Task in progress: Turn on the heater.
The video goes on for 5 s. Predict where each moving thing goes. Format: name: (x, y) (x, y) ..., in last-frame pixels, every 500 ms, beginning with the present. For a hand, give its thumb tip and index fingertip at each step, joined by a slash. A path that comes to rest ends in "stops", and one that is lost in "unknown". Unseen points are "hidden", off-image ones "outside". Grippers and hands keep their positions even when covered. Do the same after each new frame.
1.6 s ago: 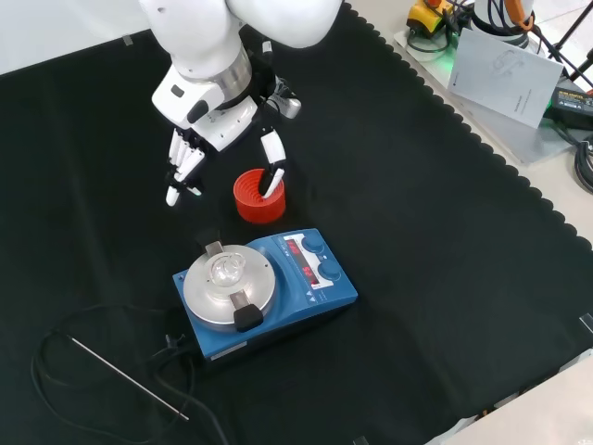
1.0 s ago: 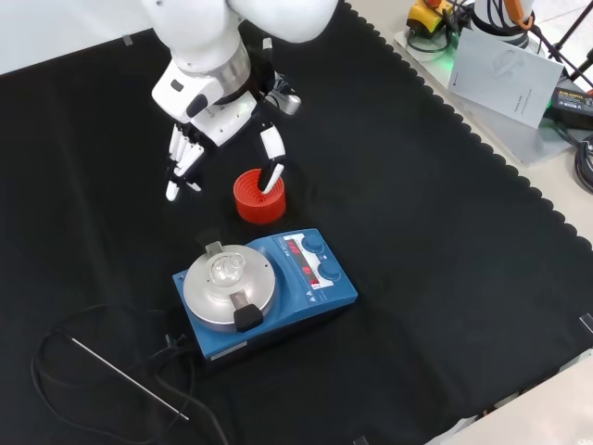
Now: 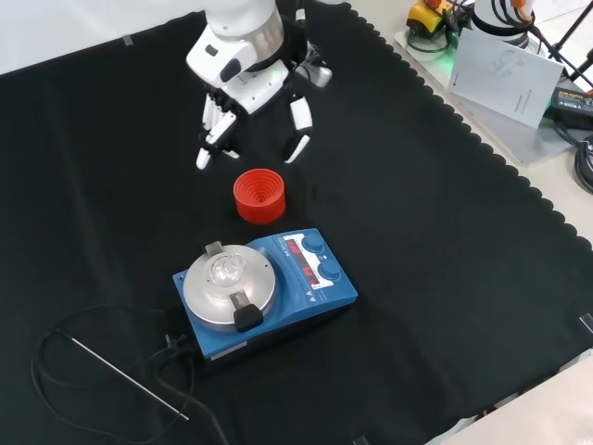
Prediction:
white robot hand: (285, 162)/(200, 168) (290, 153)/(220, 167) (295, 143)/(240, 166) (302, 134)/(256, 162) (309, 123)/(263, 149) (316, 109)/(267, 130) (340, 102)/(290, 120) (362, 100)/(312, 117) (370, 94)/(321, 109) (383, 102)/(335, 119) (384, 109)/(336, 128)

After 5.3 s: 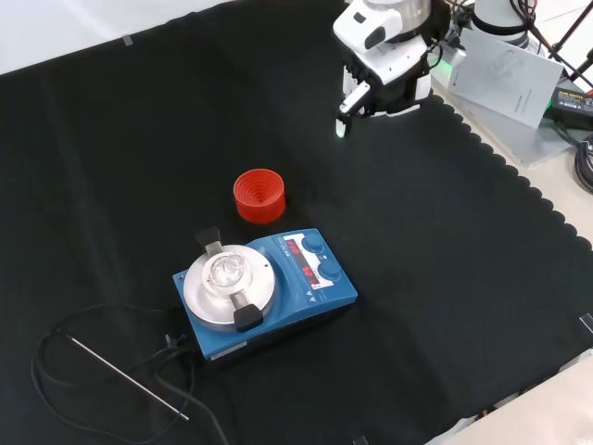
white robot hand: (388, 115)/(341, 136) (400, 126)/(353, 150) (416, 135)/(371, 162) (423, 140)/(378, 167) (417, 154)/(372, 184) (406, 164)/(364, 196) (387, 167)/(353, 198) (372, 169)/(345, 200) (375, 170)/(347, 202) (377, 170)/(348, 204) (377, 171)/(343, 206)

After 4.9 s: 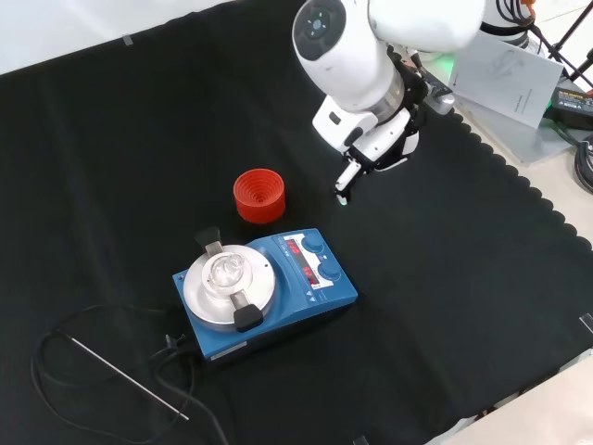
white robot hand: (376, 170)/(344, 204) (378, 176)/(341, 213) (381, 182)/(339, 222) (387, 187)/(346, 229) (387, 193)/(346, 235) (380, 199)/(339, 242) (375, 209)/(335, 251) (373, 210)/(333, 252) (374, 212)/(333, 253) (376, 215)/(335, 255) (378, 219)/(337, 260)

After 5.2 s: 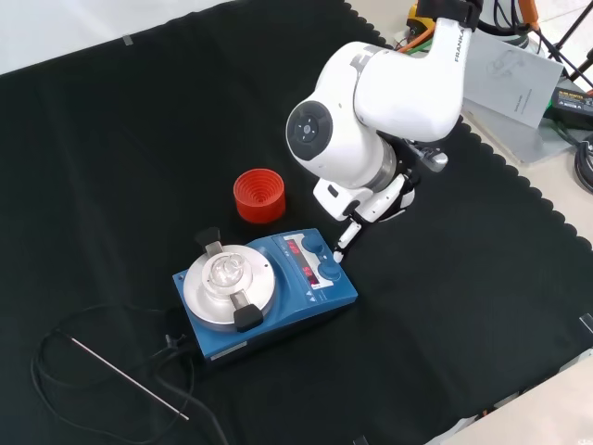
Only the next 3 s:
white robot hand: (379, 221)/(337, 261) (375, 225)/(334, 263) (372, 225)/(331, 264) (370, 225)/(328, 265) (366, 230)/(322, 270) (364, 216)/(316, 254) (363, 196)/(310, 233)

